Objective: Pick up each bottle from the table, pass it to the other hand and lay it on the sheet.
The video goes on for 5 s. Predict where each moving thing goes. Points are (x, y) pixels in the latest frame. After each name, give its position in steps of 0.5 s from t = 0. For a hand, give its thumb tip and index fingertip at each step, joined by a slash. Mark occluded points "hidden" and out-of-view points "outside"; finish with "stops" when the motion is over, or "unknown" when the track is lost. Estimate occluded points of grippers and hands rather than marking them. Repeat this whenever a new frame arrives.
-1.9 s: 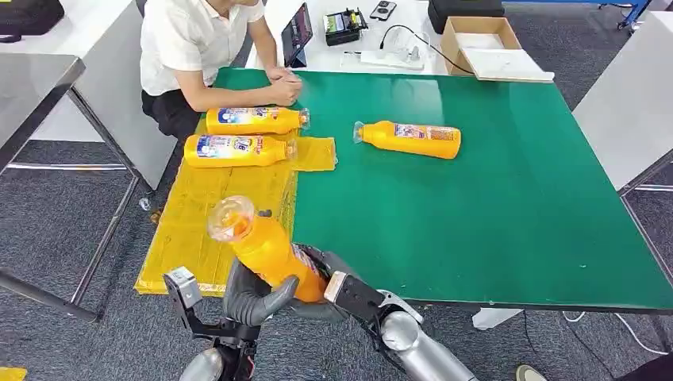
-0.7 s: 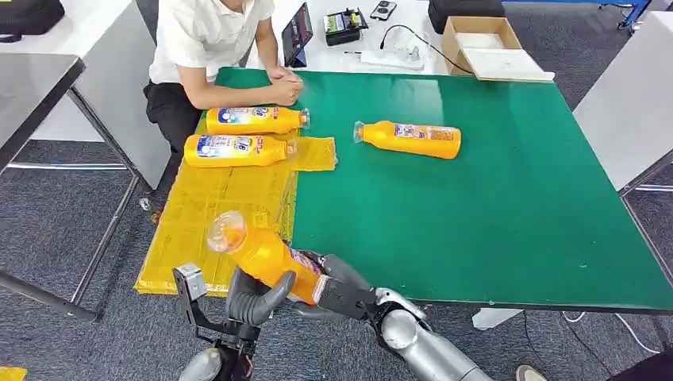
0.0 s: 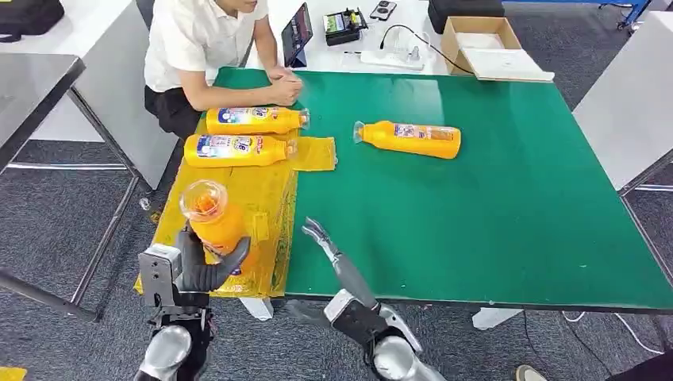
orange detergent bottle: (220, 229) (222, 224) (225, 218) (228, 213) (232, 213) (232, 213) (232, 213) (232, 213) (233, 201) (238, 182) (240, 180)
orange detergent bottle: (410, 139) (410, 139) (410, 139) (410, 139) (410, 139) (412, 147) (417, 190) (415, 228) (413, 227) (411, 222) (407, 221)
left robot hand: (247, 240)/(203, 209) (248, 237)/(220, 202) (248, 233)/(237, 194) (254, 231)/(255, 186) (277, 233)/(273, 176) (280, 228)/(269, 168) (260, 214)/(222, 156) (188, 242)/(147, 198) (185, 253)/(147, 198) (193, 254)/(152, 195) (209, 253)/(165, 191)
right robot hand: (288, 305)/(307, 219) (298, 302)/(301, 224) (307, 298)/(296, 229) (315, 296)/(292, 235) (317, 299)/(296, 240) (317, 299)/(298, 242) (339, 289)/(338, 232) (404, 254)/(446, 197) (426, 240)/(461, 188) (427, 229)/(458, 183) (419, 232)/(447, 189)
human hand on the left: (293, 81)/(301, 88) (293, 81)/(300, 89) (293, 82)/(300, 89) (292, 78)/(299, 88) (307, 74)/(309, 92) (374, 136)/(370, 150) (379, 186)/(372, 205) (331, 205)/(323, 221) (276, 190)/(263, 209) (279, 158)/(267, 172) (283, 119)/(281, 130)
human hand on the right: (278, 77)/(291, 81) (277, 77)/(291, 81) (277, 78)/(291, 82) (276, 78)/(289, 84) (275, 78)/(282, 90) stops

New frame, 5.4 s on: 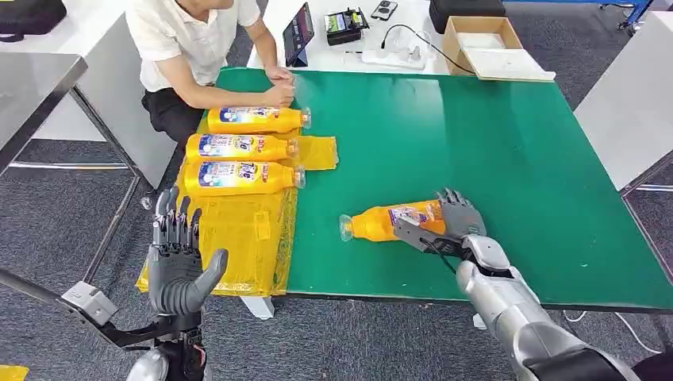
orange detergent bottle: (403, 221) (396, 217) (392, 214) (385, 212) (346, 214) (293, 231) (273, 248) (265, 254) (264, 249) (223, 231) (192, 225)
left robot hand: (222, 252)/(175, 188) (224, 251)/(180, 188) (228, 251)/(185, 188) (233, 252)/(193, 195) (255, 263)/(219, 211) (283, 278)/(246, 221) (286, 274)/(252, 222) (282, 263)/(263, 216) (281, 253)/(261, 214) (250, 234)/(219, 198) (225, 228)/(168, 200)
right robot hand: (413, 234)/(439, 194) (418, 240)/(432, 200) (420, 244)/(428, 205) (408, 245)/(419, 207) (364, 253)/(376, 210) (318, 271)/(325, 220) (305, 286)/(308, 233) (301, 290)/(305, 236) (297, 287)/(304, 226) (307, 297)/(314, 216) (371, 303)/(346, 218)

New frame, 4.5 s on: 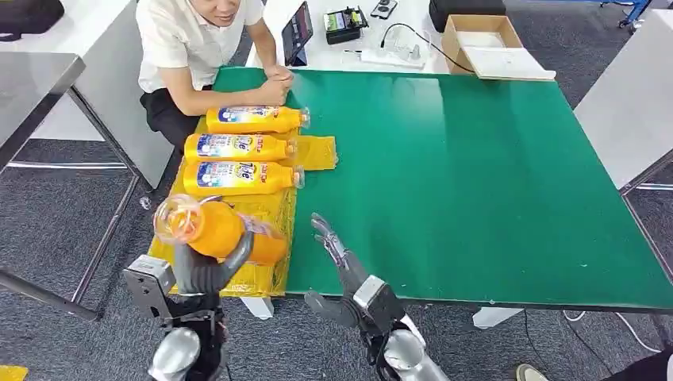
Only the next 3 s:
orange detergent bottle: (223, 231) (192, 225) (227, 213) (224, 219) (227, 219) stops
left robot hand: (250, 234)/(219, 198) (225, 228)/(168, 200) (247, 231)/(225, 190) (253, 236)/(253, 199) (265, 241)/(265, 195) (292, 245)/(288, 182) (287, 229)/(257, 161)
right robot hand: (307, 297)/(314, 216) (371, 303)/(346, 218) (369, 300)/(340, 213) (357, 297)/(325, 206) (350, 294)/(319, 209) (351, 295)/(321, 211) (353, 301)/(328, 217)

